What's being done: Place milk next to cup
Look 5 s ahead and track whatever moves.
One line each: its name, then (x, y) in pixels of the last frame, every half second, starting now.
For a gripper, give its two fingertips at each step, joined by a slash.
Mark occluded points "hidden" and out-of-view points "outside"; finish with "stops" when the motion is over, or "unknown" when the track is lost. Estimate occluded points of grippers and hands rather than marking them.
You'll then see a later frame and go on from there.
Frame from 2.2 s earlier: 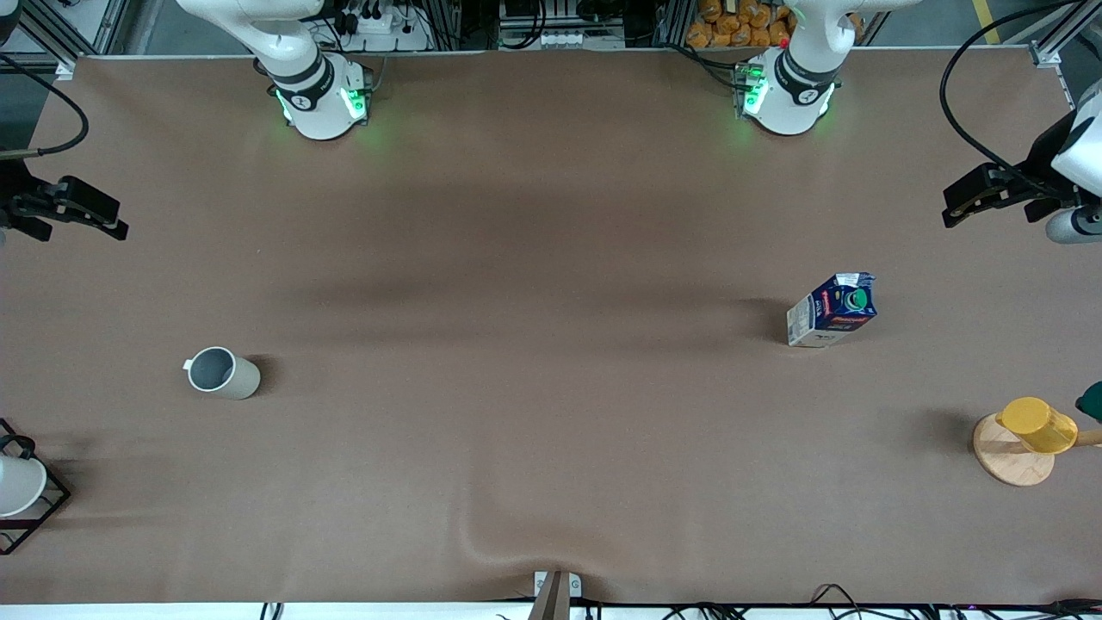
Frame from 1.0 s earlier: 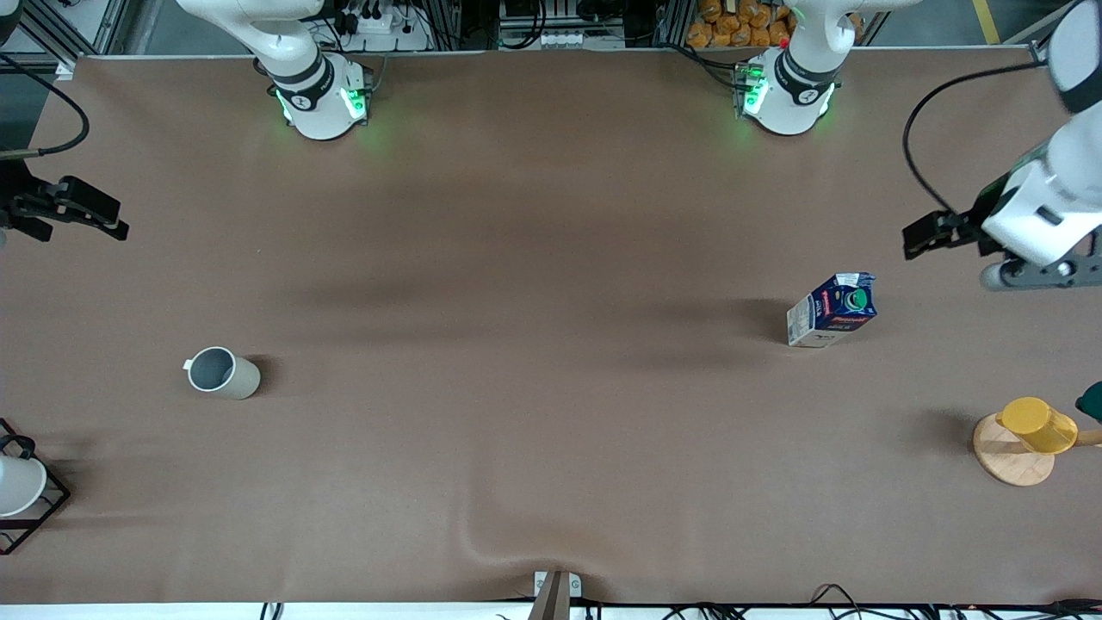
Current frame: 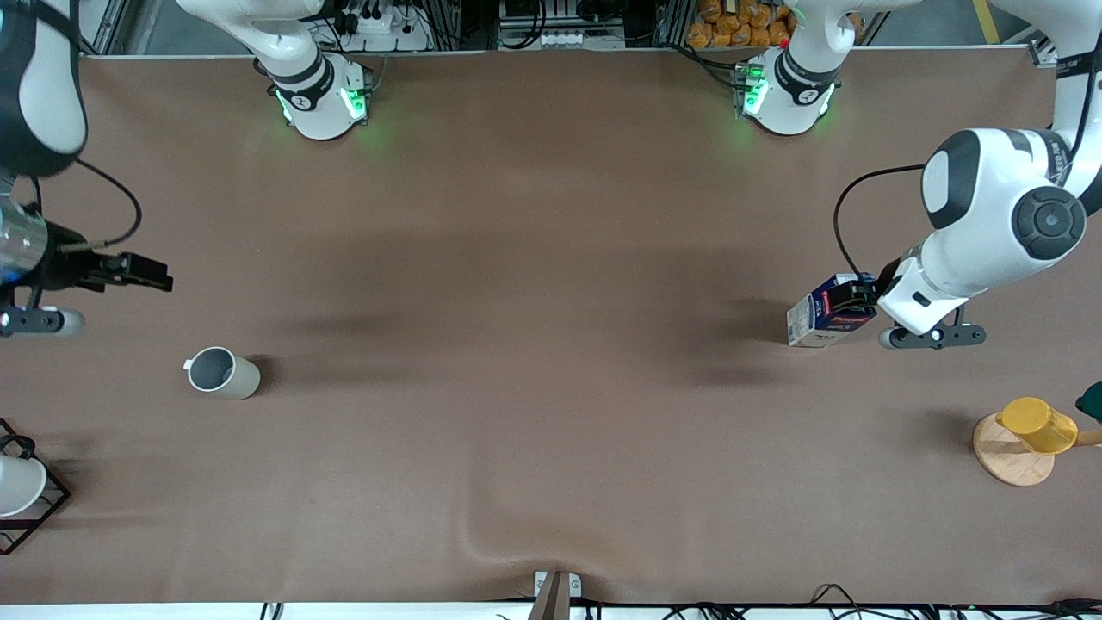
blue and white milk carton: (832, 310) (832, 310) (832, 310) (834, 308) (833, 303) (799, 294) (757, 288) (761, 300) (763, 300) (758, 284) (745, 266)
grey cup with handle: (222, 372) (222, 372) (222, 372) (222, 372) (222, 372) (222, 372) (234, 378) (301, 407) hidden (472, 382) (491, 379)
robot's left gripper: (837, 307)/(890, 304) (828, 305)/(879, 302) (828, 304)/(869, 302) (839, 297)/(861, 296) (846, 288)/(870, 289) (811, 273)/(837, 274) (756, 266)/(781, 265) (768, 272)/(795, 271) (770, 272)/(797, 271) (766, 263)/(792, 262) (746, 244)/(771, 244)
robot's right gripper: (106, 285)/(168, 284) (174, 353)/(227, 353) (199, 377)/(248, 377) (210, 372)/(257, 372) (205, 368)/(251, 374) (215, 373)/(245, 383) (240, 380)/(242, 381) (318, 394)/(320, 394) (412, 373)/(414, 372) (464, 364)/(466, 362) (513, 360)/(515, 359)

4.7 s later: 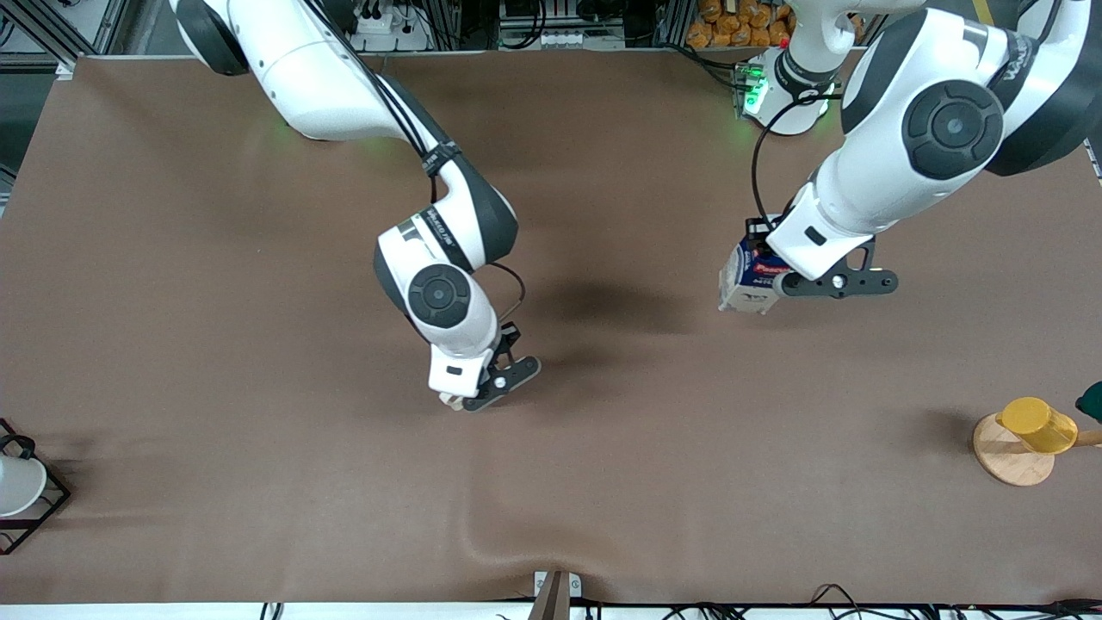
blue and white milk carton: (754, 270) (736, 261) (725, 256) (717, 252) (689, 255) (643, 266) (596, 278) (569, 297) (556, 310) (543, 309) (539, 308)
grey cup with handle: (472, 382) (509, 377) (530, 375) stops
robot's left gripper: (762, 251)/(788, 250) (741, 244)/(766, 244) (730, 240)/(755, 240) (718, 235)/(743, 233) (712, 234)/(737, 232) (686, 231)/(710, 229) (598, 258)/(621, 256) (562, 285)/(584, 283) (550, 295)/(571, 293) (538, 291)/(559, 290) (524, 293)/(569, 291)
robot's right gripper: (488, 360)/(490, 359) (534, 355)/(536, 353) (550, 347)/(551, 346) (541, 355)/(543, 353) (535, 362)/(552, 349) (490, 377)/(536, 351) (357, 380)/(416, 362) (240, 348)/(303, 335) (193, 343)/(259, 330) (156, 321)/(223, 311) (112, 298)/(181, 292)

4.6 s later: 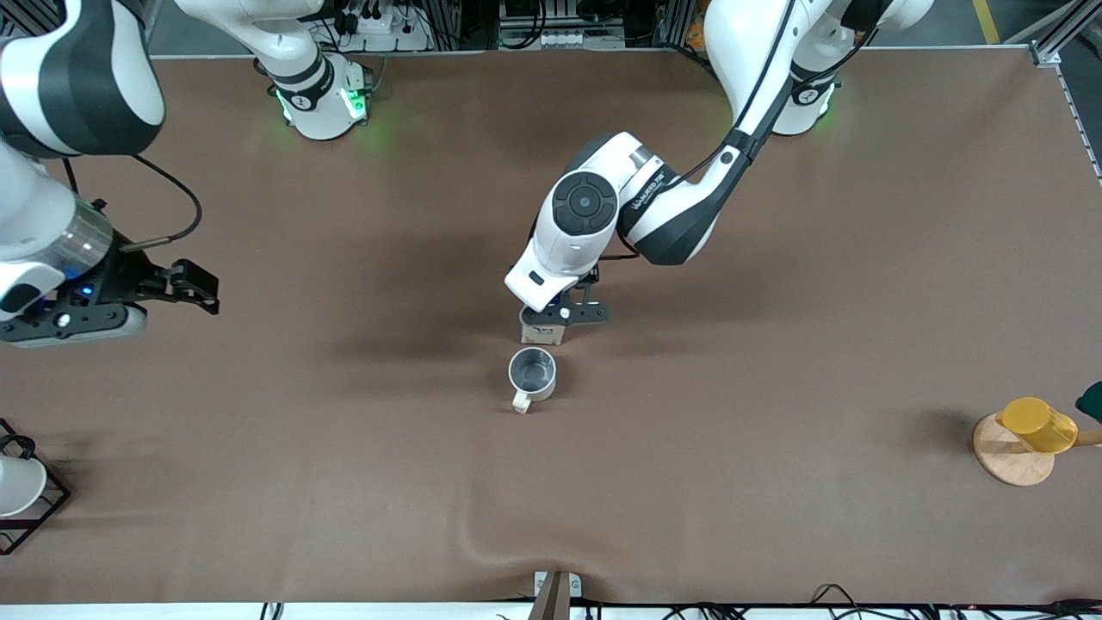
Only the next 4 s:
robot's left gripper: (536, 291)/(558, 290) (521, 293)/(571, 291) (540, 293)/(595, 289) (736, 316)/(798, 302) (877, 269)/(945, 253) (891, 258)/(960, 246) (905, 245)/(976, 232) (911, 235)/(983, 225) unknown
robot's right gripper: (147, 318)/(213, 309) (101, 293)/(171, 287) (82, 259)/(150, 264) (66, 239)/(132, 247) (60, 238)/(127, 242) (54, 238)/(122, 241) stops

